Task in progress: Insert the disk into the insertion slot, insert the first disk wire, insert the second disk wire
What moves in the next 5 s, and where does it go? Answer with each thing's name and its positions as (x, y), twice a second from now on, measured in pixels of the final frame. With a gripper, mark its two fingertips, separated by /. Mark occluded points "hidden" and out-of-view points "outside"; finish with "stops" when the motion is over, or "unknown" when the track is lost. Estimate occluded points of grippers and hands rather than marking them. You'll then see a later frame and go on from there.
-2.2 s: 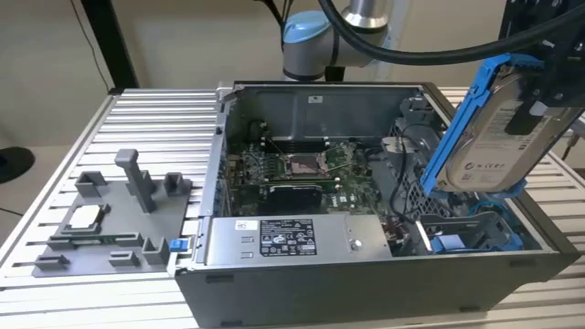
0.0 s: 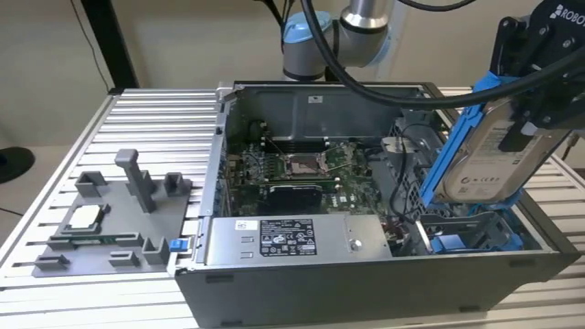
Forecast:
hard disk in blue caddy: (493, 146) (492, 147) (492, 148) (492, 148) (491, 151) (490, 156) (489, 160) (489, 162) stops
gripper: (500, 139)/(500, 139) (499, 141)/(499, 141) (499, 142)/(499, 142) (499, 142)/(499, 142) (501, 143)/(501, 143) (502, 147)/(502, 147) (501, 153)/(501, 153) (501, 156)/(501, 156) stops

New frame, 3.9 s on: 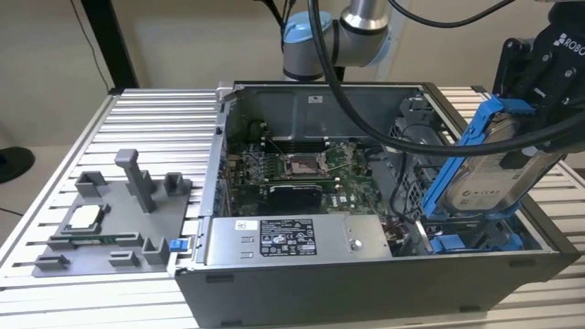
hard disk in blue caddy: (489, 163) (489, 163) (489, 165) (489, 170) (487, 175) (485, 181) (484, 185) (484, 186) (483, 189) (481, 192) (477, 196)
gripper: (501, 156)/(501, 156) (501, 156)/(501, 156) (501, 158)/(501, 158) (501, 163)/(501, 163) (502, 169)/(502, 169) (498, 175)/(498, 175) (497, 178)/(497, 178) (498, 180)/(498, 180) (498, 181)/(498, 181) (494, 184)/(494, 184) (490, 189)/(490, 189)

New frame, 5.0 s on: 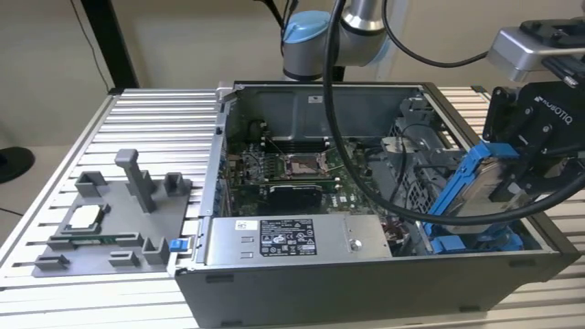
hard disk in blue caddy: (477, 196) (477, 196) (477, 196) (477, 196) (476, 198) (474, 202) (473, 204) (470, 210) (462, 225) (455, 239) (451, 248)
gripper: (490, 189)/(490, 189) (490, 189)/(490, 189) (490, 189)/(490, 189) (490, 189)/(490, 189) (490, 189)/(490, 189) (487, 193)/(487, 193) (487, 194)/(487, 194) (474, 160)/(515, 219) (475, 159)/(516, 218) (476, 155)/(517, 214) (468, 151)/(508, 208)

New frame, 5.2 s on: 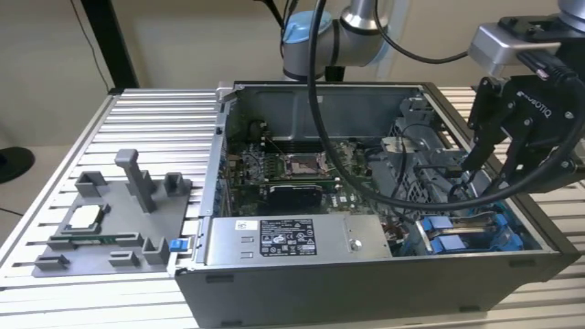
gripper: (465, 149)/(504, 205) (458, 143)/(494, 197) (455, 141)/(491, 194) (454, 139)/(489, 192) (450, 138)/(484, 189) (448, 140)/(481, 191) (446, 142)/(478, 193) (444, 142)/(475, 193) stops

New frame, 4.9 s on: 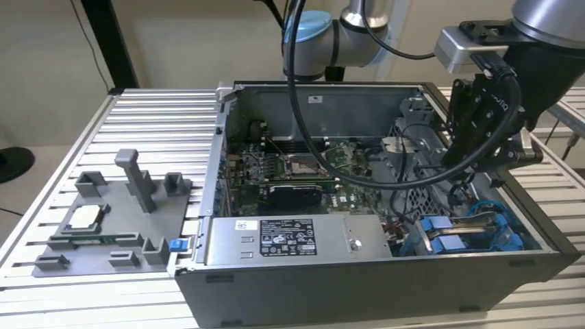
gripper: (442, 140)/(472, 191) (443, 139)/(472, 191) (443, 139)/(473, 190) (444, 139)/(474, 190) (453, 170)/(453, 170) (453, 171)/(453, 171) (453, 171)/(453, 171) (452, 171)/(452, 171) (454, 173)/(454, 173) (457, 178)/(457, 178) (461, 183)/(461, 183)

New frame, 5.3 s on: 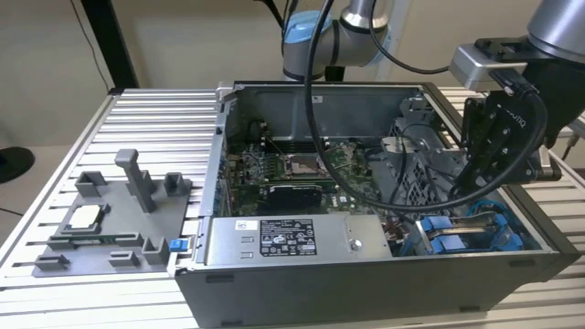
gripper: (464, 186)/(464, 186) (468, 190)/(468, 190) (472, 194)/(472, 194) (472, 194)/(472, 194) (472, 194)/(472, 194) (472, 194)/(472, 194) (471, 197)/(471, 197) stops

